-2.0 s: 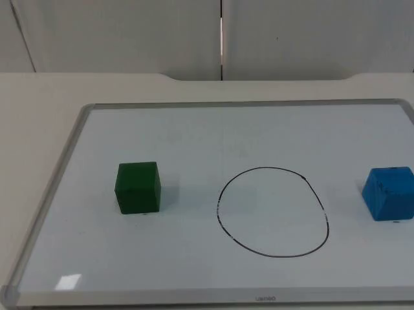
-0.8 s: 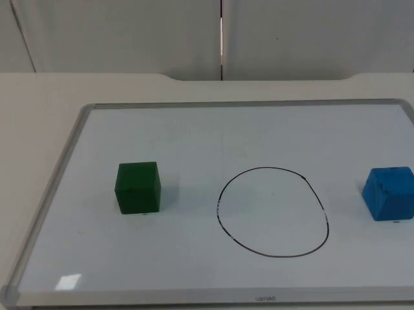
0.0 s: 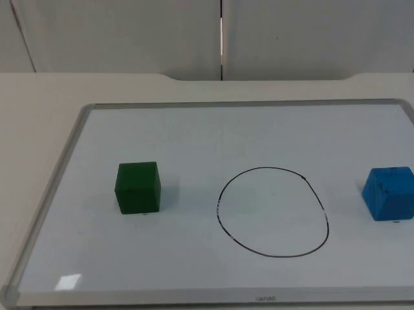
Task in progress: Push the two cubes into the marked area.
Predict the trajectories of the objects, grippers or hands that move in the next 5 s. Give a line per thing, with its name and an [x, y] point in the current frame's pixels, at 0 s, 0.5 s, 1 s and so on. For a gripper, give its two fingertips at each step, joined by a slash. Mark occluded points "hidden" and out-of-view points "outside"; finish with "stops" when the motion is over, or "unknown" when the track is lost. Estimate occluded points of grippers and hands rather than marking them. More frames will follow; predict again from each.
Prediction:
green cube: [138, 188] [138, 188] [138, 188] [138, 188] [138, 188] [138, 188] [138, 188] [138, 188] [142, 189] [147, 189] [154, 191]
robot's left gripper: outside outside outside [41, 29]/[41, 29] [88, 116]/[88, 116] [89, 140]/[89, 140] [92, 172]/[92, 172] [104, 194]/[104, 194] [111, 196]/[111, 196] [125, 199]/[125, 199] [134, 199]/[134, 199]

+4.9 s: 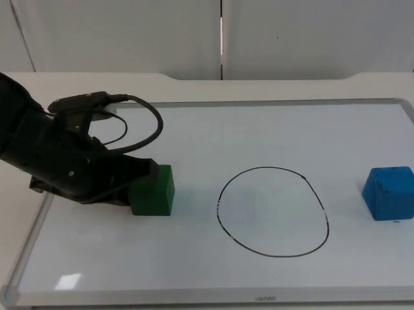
green cube: [151, 191] [164, 192] [178, 194] [193, 196] [202, 198] [209, 200] [220, 201] [232, 202] [237, 203] [245, 203] [254, 203]
robot's left gripper: [130, 200]/[130, 200] [142, 199]/[142, 199] [154, 199]/[154, 199] [170, 197]/[170, 197] [179, 197]/[179, 197] [188, 199]/[188, 199] [194, 204]/[194, 204] [209, 208]/[209, 208] [212, 199]/[212, 199] [223, 214]/[223, 214] [228, 201]/[228, 201]

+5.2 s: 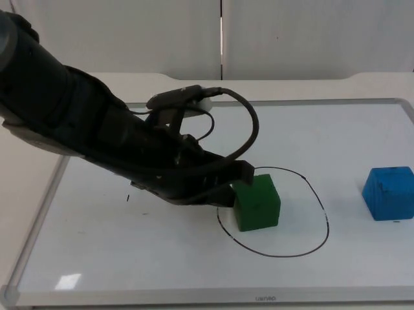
robot's left gripper: [231, 201]/[231, 201] [223, 160]/[223, 160] outside outside outside outside outside outside outside outside outside

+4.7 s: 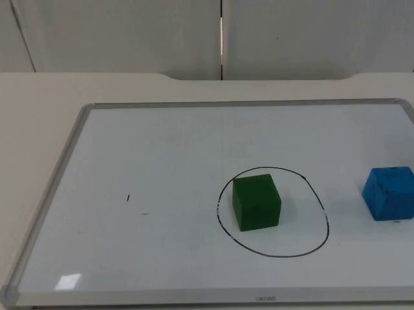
blue cube: [391, 194] [391, 194] [391, 194] [391, 194] [391, 194] [377, 195] [371, 196] [370, 196] [354, 198] [333, 200] [319, 202]
robot's right gripper: outside outside outside outside outside outside outside outside [402, 207]/[402, 207] [386, 203]/[386, 203] [373, 202]/[373, 202]

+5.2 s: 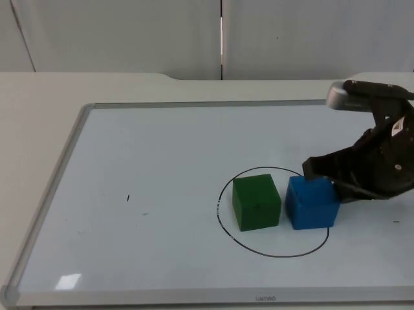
blue cube: [313, 202] [305, 204] stops
robot's right gripper: [362, 199]/[362, 199] [353, 201]/[353, 201] [349, 201]/[349, 201] outside outside outside outside outside outside outside outside

